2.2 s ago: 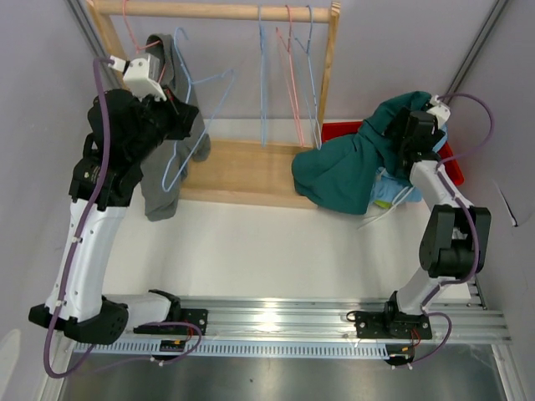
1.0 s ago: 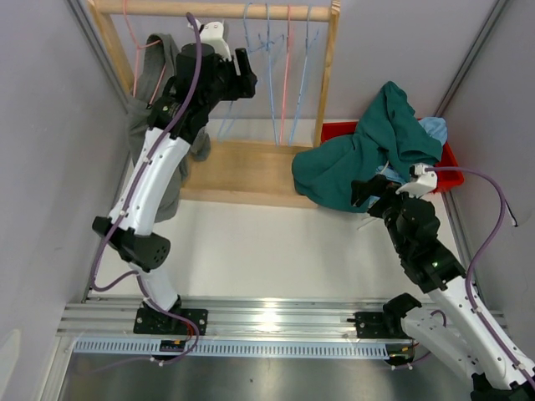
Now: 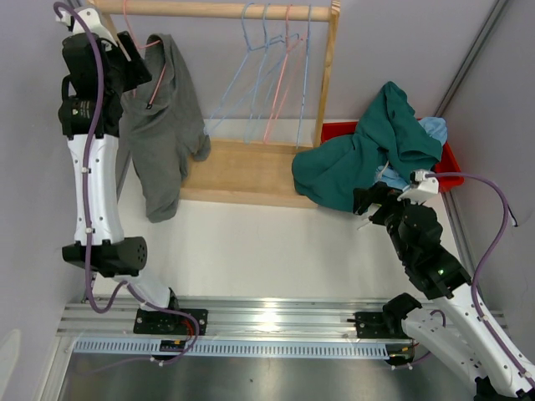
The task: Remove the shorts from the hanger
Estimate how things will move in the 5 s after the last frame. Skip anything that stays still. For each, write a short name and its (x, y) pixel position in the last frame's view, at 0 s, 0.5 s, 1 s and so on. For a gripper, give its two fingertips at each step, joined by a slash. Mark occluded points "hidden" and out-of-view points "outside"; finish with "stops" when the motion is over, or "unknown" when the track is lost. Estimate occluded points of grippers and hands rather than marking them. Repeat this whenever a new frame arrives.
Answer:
grey shorts: (165, 128) (165, 128) (169, 131) (178, 129) (200, 131) (204, 137) (196, 138) (200, 154) (207, 182) (210, 203) (257, 207)
pink wire hanger: (146, 65) (146, 65) (142, 64) (159, 59) (179, 57) (189, 68) (182, 70) (176, 83) (172, 112) (168, 141) (169, 170)
robot's left gripper: (117, 72)/(144, 63) (125, 69)/(148, 62) (144, 74)/(144, 74) (166, 64)/(166, 64) (183, 57)/(183, 57) (193, 71)/(193, 71) (187, 69)/(187, 69) (187, 89)/(187, 89) (167, 89)/(167, 89) (171, 127)/(171, 127) (147, 155)/(147, 155)
robot's right gripper: (356, 189)/(385, 196) (356, 190)/(385, 197) (355, 190)/(385, 197) (350, 180)/(381, 184) (231, 165)/(264, 147) (153, 190)/(186, 166) (165, 169)/(172, 165) (181, 211)/(181, 210) (201, 241)/(202, 241) (198, 206)/(199, 206) (243, 215)/(244, 215)

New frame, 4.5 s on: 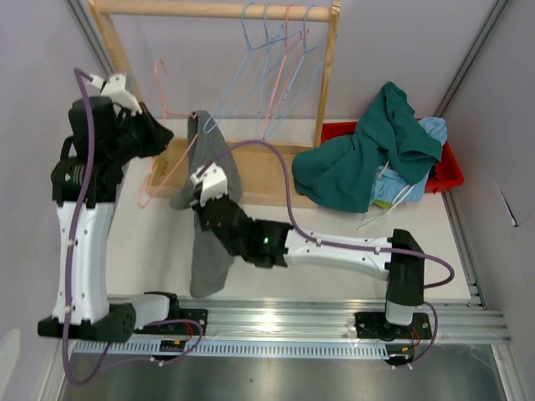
grey shorts: (210, 205) (261, 207) (313, 210) (369, 154) (417, 117) (411, 138) (407, 144) stops
pink wire hanger: (167, 144) (169, 172) (171, 201) (176, 206) (180, 207) (181, 207) (175, 188) (172, 133) (189, 68) (205, 65) (204, 68)
robot's left gripper: (171, 133)/(171, 133) (148, 155)/(148, 155) (170, 198)/(170, 198) (176, 200)/(176, 200) (180, 199)/(180, 199) (181, 199)/(181, 199) (176, 192)/(176, 192) (161, 118)/(161, 118) (185, 52)/(185, 52) (210, 66)/(210, 66) (183, 116)/(213, 112)
robot's right gripper: (199, 199)/(200, 198) (249, 218)/(250, 218) (324, 198)/(325, 198) (413, 87)/(414, 88) (470, 18)/(472, 19) (376, 147)/(377, 147) (380, 131)/(401, 146) (394, 111)/(420, 123) (348, 182)/(373, 186) (349, 189)/(375, 193) (347, 194)/(372, 198)

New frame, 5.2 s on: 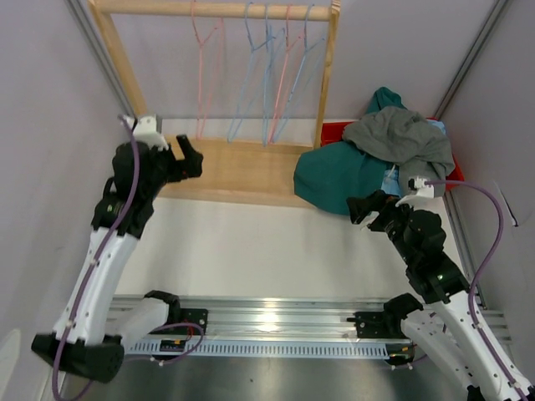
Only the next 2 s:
robot's left gripper: (170, 160)/(201, 156) (168, 210)/(197, 206) (170, 211)/(199, 209) (174, 209)/(201, 210) (174, 209)/(201, 210)
robot's right gripper: (349, 198)/(375, 202) (364, 199)/(392, 208) (370, 208)/(399, 216) (373, 212)/(399, 213) (387, 196)/(413, 190)

